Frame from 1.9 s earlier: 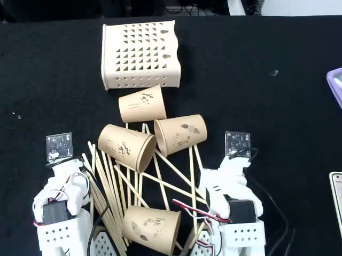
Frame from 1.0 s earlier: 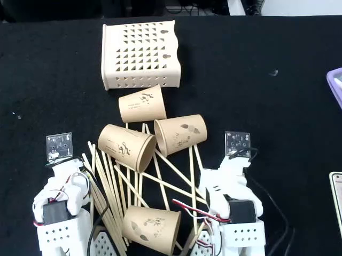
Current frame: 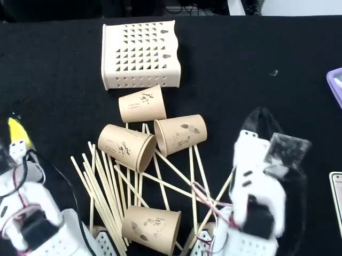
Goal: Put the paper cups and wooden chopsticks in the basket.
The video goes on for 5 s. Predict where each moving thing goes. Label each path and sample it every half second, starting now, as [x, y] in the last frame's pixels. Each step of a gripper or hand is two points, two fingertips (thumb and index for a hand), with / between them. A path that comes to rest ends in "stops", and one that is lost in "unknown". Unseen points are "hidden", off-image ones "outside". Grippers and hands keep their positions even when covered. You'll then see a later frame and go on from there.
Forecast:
beige plastic basket: [141, 55] [141, 55] [141, 55] [134, 54] [102, 49] [69, 44] [45, 43] [35, 48] [29, 51] [48, 57] [75, 65]
paper cup with calligraphy: [143, 105] [143, 105] [143, 105] [143, 104] [140, 100] [136, 95] [135, 92] stops
left gripper: [10, 118]/[6, 124] [44, 95]/[36, 99] [78, 72]/[66, 73] [99, 53]/[83, 53] [63, 51]/[52, 51] [28, 48]/[20, 48] [7, 44]/[2, 45] [10, 35]/[4, 39] [16, 36]/[8, 38] [40, 50]/[29, 47] [57, 56]/[45, 54]
right gripper: [259, 108]/[265, 109] [246, 113]/[252, 114] [234, 119]/[240, 119] [224, 123]/[231, 123] stops

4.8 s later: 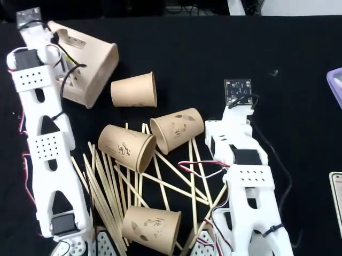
beige plastic basket: [75, 65] [75, 66] [75, 68] [92, 68] [108, 67] [115, 67] stops
paper cup with calligraphy: [135, 91] [135, 91] [135, 91] [151, 86] [167, 81] [174, 79] [174, 79] [177, 85] [188, 102] [176, 100] [176, 100]
paper cup with leaf print: [176, 130] [176, 130] [176, 130] [176, 130] [176, 130] [176, 130] [176, 130] [177, 131] [182, 136] [181, 133] [181, 133]
left gripper: [68, 57]/[56, 53] [40, 54]/[30, 54] [12, 52]/[4, 55] [34, 53]/[27, 55] [57, 53]/[49, 55] [66, 55]/[58, 57] [64, 58]/[57, 59] [63, 59]/[56, 60] [63, 59]/[56, 60] [63, 59]/[56, 60] [68, 58]/[61, 59]
right gripper: [224, 124]/[230, 124] [224, 124]/[230, 124] [224, 124]/[230, 124] [224, 110]/[231, 110] [223, 95]/[231, 95] [200, 81]/[207, 80] [189, 73]/[196, 72] [191, 85]/[198, 85] [203, 107]/[211, 106] [245, 120]/[252, 121] [215, 68]/[222, 68]
hand on the left: outside outside outside outside outside [2, 237]/[0, 252] outside outside outside outside [24, 237]/[11, 255]

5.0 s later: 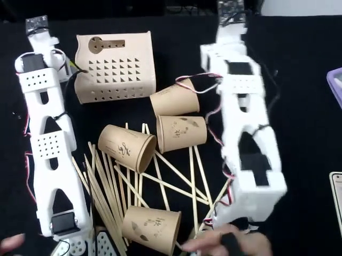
beige plastic basket: [115, 67] [137, 62] [149, 58] [152, 56] [153, 56] [158, 58] [176, 63] [195, 52] [212, 41] [226, 40] [229, 40]
paper cup with calligraphy: [176, 100] [176, 100] [176, 100] [176, 100] [176, 100] [176, 100] [186, 106] [184, 97] [183, 96] [182, 94] [182, 93]
left gripper: [68, 58]/[61, 59] [97, 58]/[88, 58] [109, 57]/[100, 56] [112, 53]/[104, 54] [114, 54]/[106, 55] [115, 56]/[108, 57] [121, 46]/[113, 47] [124, 49]/[117, 51] [114, 53]/[106, 54] [113, 55]/[106, 56] [80, 58]/[72, 59]
right gripper: [215, 68]/[222, 68] [196, 62]/[205, 61] [191, 60]/[199, 59] [194, 60]/[202, 60] [194, 59]/[202, 59] [199, 60]/[208, 60] [219, 63]/[227, 64] [235, 68]/[243, 68] [250, 67]/[258, 68] [271, 55]/[281, 57] [256, 37]/[268, 39]
hand on the left: [24, 237]/[11, 255] [62, 235]/[53, 254] [82, 229]/[76, 250] [89, 221]/[86, 242] [99, 218]/[95, 239] [95, 223]/[91, 242] [114, 230]/[109, 248] [106, 236]/[100, 253] [85, 240]/[79, 255] [74, 245]/[67, 255] outside
hand on the right: [182, 247]/[202, 254] [166, 244]/[184, 244] [169, 245]/[185, 244] [184, 247]/[198, 250] [188, 249]/[202, 251] [221, 253]/[232, 254] [257, 254]/[268, 255] [265, 254]/[276, 255] [272, 253]/[284, 255] outside outside

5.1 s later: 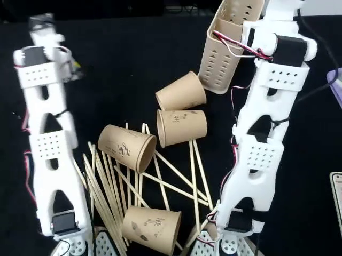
beige plastic basket: [229, 40] [228, 40] [218, 39] [193, 37] [212, 39] [217, 40] stops
paper cup with calligraphy: [182, 93] [182, 93] [181, 94] [179, 97] [180, 101] stops
paper cup with leaf print: [181, 127] [181, 127] [181, 128] [181, 131] [182, 134] stops
left gripper: [72, 59]/[64, 60] [49, 56]/[42, 58] [45, 59]/[37, 61] [46, 67]/[39, 69] [81, 61]/[73, 62] [92, 59]/[85, 60] [94, 63]/[86, 64] [96, 69]/[89, 70] stops
right gripper: [251, 33]/[264, 35] [241, 39]/[255, 41] [234, 39]/[243, 41] [206, 36]/[215, 37] [229, 40]/[236, 42] [230, 41]/[240, 42] [224, 34]/[241, 33] [217, 39]/[234, 32] [216, 40]/[233, 32] [223, 37]/[239, 34] [241, 31]/[258, 32]
hand on the right: outside outside outside outside outside outside outside [240, 255]/[254, 255] [243, 255]/[256, 255] [258, 250]/[268, 255] [289, 220]/[289, 252]

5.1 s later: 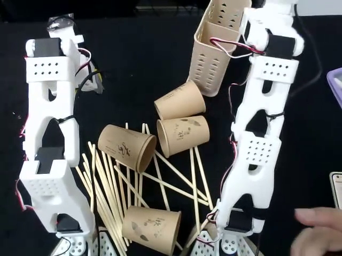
beige plastic basket: [219, 42] [219, 42] [217, 45] [202, 50] [184, 54] [183, 55] [184, 55] [184, 55] [182, 56] [175, 63] [140, 54]
paper cup with calligraphy: [181, 102] [181, 102] [180, 103] [173, 110] [169, 119] [169, 122] [169, 122] [169, 122] [169, 122] [165, 133] [168, 135]
paper cup with leaf print: [182, 135] [182, 135] [182, 135] [183, 139] [186, 146] [188, 147] [189, 147] [189, 147] [189, 147] [193, 147] [226, 152]
paper cup with calligraphy: [128, 148] [128, 148] [128, 148] [128, 148] [128, 149] [129, 150] [129, 150] [129, 150] [129, 150] [127, 159] [126, 159]
wooden chopstick: [162, 182] [162, 182] [162, 182] [162, 182] [162, 183] [161, 184] [161, 184] [161, 184] [161, 184] [158, 191] [157, 192]
left gripper: [95, 70]/[88, 71] [95, 70]/[88, 71] [95, 70]/[88, 71] [99, 70]/[91, 71] [110, 53]/[100, 55] [151, 62]/[135, 63] [166, 61]/[148, 65] [172, 54]/[155, 63] [169, 62]/[159, 64] [157, 72]/[151, 71] [125, 62]/[119, 59]
right gripper: [245, 30]/[262, 32] [233, 31]/[252, 33] [231, 38]/[243, 40] [218, 43]/[226, 46] [201, 46]/[209, 49] [200, 47]/[210, 48] [242, 42]/[254, 44] [294, 36]/[309, 39] [324, 42]/[337, 47] [328, 44]/[340, 49] [332, 46]/[341, 51]
hand on the right: [296, 214]/[293, 252] [269, 201]/[269, 251] [259, 231]/[265, 254] [237, 254]/[249, 255] outside outside outside outside outside outside outside

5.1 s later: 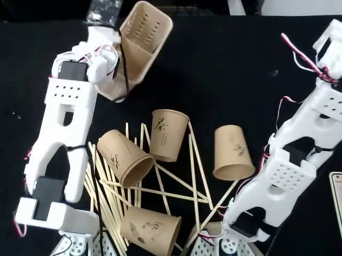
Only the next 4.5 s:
beige plastic basket: [133, 52] [138, 78] [145, 82] [150, 84] [150, 85] [150, 85] [150, 86] [150, 85] [157, 75] [160, 74]
paper cup with leaf print: [233, 153] [223, 153] [226, 153] stops
left gripper: [119, 60]/[112, 57] [121, 76]/[115, 71] [128, 80]/[122, 75] [132, 82]/[127, 77] [132, 83]/[127, 78] [133, 83]/[127, 78] [133, 84]/[128, 79] [134, 84]/[129, 78] [129, 67]/[117, 66] [109, 59]/[91, 61]
right gripper: [332, 46]/[341, 51] [269, 35]/[283, 37] [233, 46]/[249, 45] [205, 54]/[224, 51] [193, 57]/[211, 54] [185, 60]/[202, 56] [185, 62]/[198, 58] [186, 62]/[196, 59] [197, 64]/[205, 63] [199, 68]/[207, 67]

